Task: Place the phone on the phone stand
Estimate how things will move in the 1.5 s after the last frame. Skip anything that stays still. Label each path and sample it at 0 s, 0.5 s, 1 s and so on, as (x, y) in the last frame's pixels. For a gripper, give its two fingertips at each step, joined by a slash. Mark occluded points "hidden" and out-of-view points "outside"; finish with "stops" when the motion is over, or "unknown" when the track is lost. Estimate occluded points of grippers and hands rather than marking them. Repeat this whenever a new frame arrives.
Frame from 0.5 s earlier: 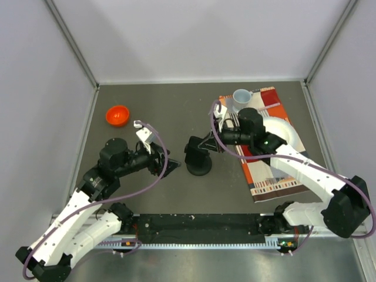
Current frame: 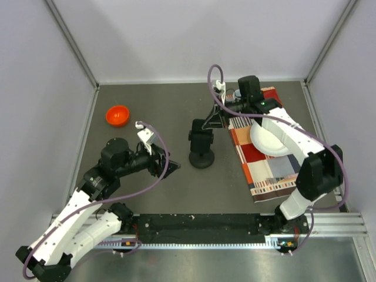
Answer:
black phone: (201, 135) (195, 125) (199, 129) (199, 129)
black phone stand with round base: (201, 150) (194, 140) stops
robot's right gripper: (202, 126)/(202, 126) (195, 117)/(195, 116) (197, 121)/(196, 114) (211, 125)/(224, 111)

